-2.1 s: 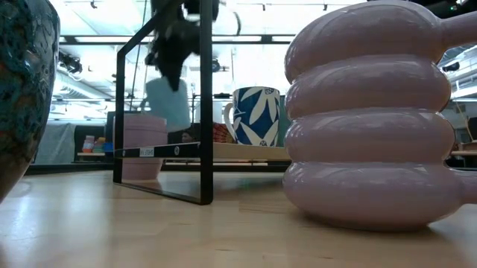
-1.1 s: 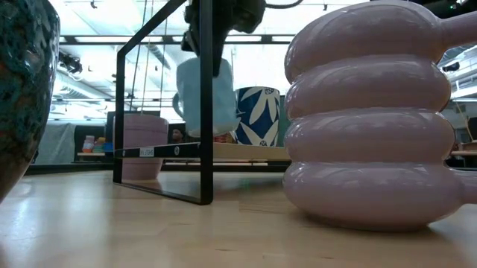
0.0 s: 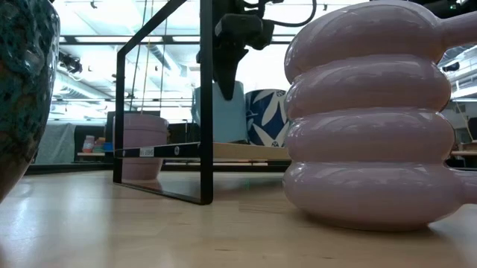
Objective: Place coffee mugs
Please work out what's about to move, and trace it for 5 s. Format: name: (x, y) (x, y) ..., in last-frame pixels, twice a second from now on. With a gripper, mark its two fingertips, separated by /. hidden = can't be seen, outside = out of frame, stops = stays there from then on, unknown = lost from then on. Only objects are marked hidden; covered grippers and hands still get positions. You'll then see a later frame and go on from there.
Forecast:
pink mug with thin ridges: (141, 147) (141, 147) (141, 147) (141, 147) (141, 147) (141, 147) (141, 147) (141, 147) (141, 147) (138, 147) (153, 112)
robot's left gripper: (228, 99)/(228, 99) (222, 95)/(222, 94) (222, 103)/(223, 103) (227, 104)/(228, 103) (232, 103)/(234, 101) (233, 88)/(238, 82) (217, 58)/(219, 52) (159, 87)/(165, 83) (139, 128)/(146, 126) (144, 135)/(146, 134) (156, 105)/(156, 105)

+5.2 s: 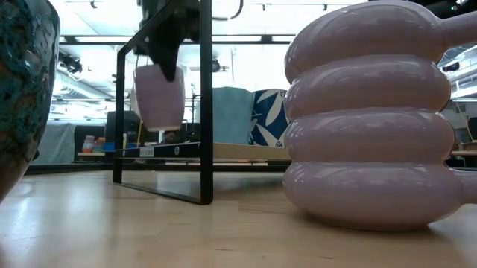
pink mug with thin ridges: (159, 98) (167, 81) (170, 68) (164, 71) (173, 87) (174, 101) (175, 105) stops
robot's left gripper: (170, 81)/(170, 81) (181, 64)/(181, 64) (189, 51)/(189, 50) (173, 43)/(173, 42) (183, 66)/(183, 66) (170, 86)/(170, 85) (176, 87)/(176, 85) (182, 86)/(183, 77) (196, 47)/(194, 36) (220, 17)/(215, 12) (224, 32)/(219, 28)
robot's right gripper: (327, 36)/(323, 39) (325, 32)/(322, 35) (323, 33)/(321, 36) (323, 30)/(320, 33) (324, 29)/(320, 31) (324, 28)/(320, 31) (324, 28)/(320, 31) (324, 28)/(320, 31) (324, 27)/(320, 30) (319, 24)/(319, 31) (321, 33)/(324, 40)

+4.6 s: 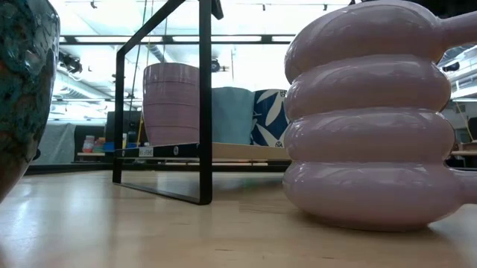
robot's left gripper: (222, 18)/(217, 14) (220, 35)/(215, 31) (207, 38)/(204, 34) (198, 47)/(196, 43) (197, 47)/(196, 42) (197, 48)/(195, 43) (197, 49)/(195, 45) (195, 53)/(194, 49) stops
robot's right gripper: (319, 28)/(321, 35) (321, 32)/(324, 40) (313, 19)/(313, 28) (368, 42)/(368, 54) outside outside outside outside outside (369, 68)/(369, 68) (337, 87)/(338, 87)

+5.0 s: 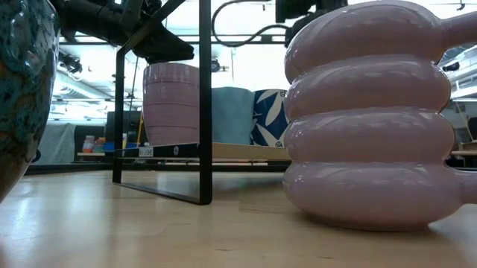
yellow mug: hidden hidden hidden hidden hidden hidden hidden hidden hidden (474, 118) (423, 96)
robot's left gripper: (195, 55)/(194, 50) (194, 56)/(194, 51) (193, 60)/(192, 55) (193, 61)/(192, 56) (190, 67)/(189, 61) (187, 68)/(185, 62) (188, 68)/(187, 63) (190, 68)/(190, 65) (189, 71)/(188, 67) (185, 79)/(184, 76) (182, 84)/(181, 81)
robot's right gripper: (337, 87)/(338, 87) (334, 100)/(335, 101) (324, 102)/(330, 105) (312, 79)/(321, 85) (333, 41)/(339, 51) outside outside outside outside outside (434, 40)/(434, 40)

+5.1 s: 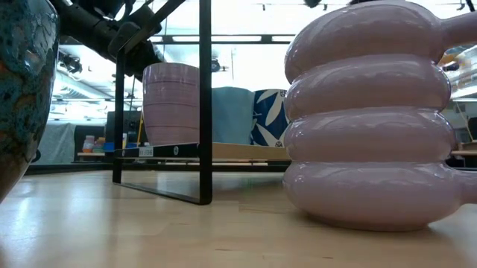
yellow mug: (406, 89) hidden (316, 109) (314, 113) (314, 116) stops
robot's right gripper: (396, 42)/(396, 42) (331, 64)/(331, 64) (312, 71)/(312, 71) (312, 72)/(312, 72) (321, 85)/(321, 85) (312, 88)/(314, 88) (311, 87)/(314, 89) (312, 80)/(317, 82) (319, 44)/(326, 52) (335, 5)/(342, 24) outside

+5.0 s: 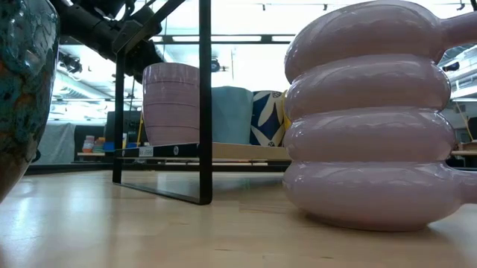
pink bubble mug: (380, 116) (380, 116) (380, 116) (380, 116) (380, 116) (380, 116) (380, 116) (380, 116) (385, 118) (397, 121) (364, 46)
robot's left gripper: (182, 85)/(182, 81) (181, 87)/(180, 83) (180, 88)/(180, 84) (180, 88)/(180, 84) (176, 94)/(176, 90) stops
robot's right gripper: outside outside outside outside outside outside outside outside (428, 42)/(391, 68) (413, 54)/(405, 60) outside

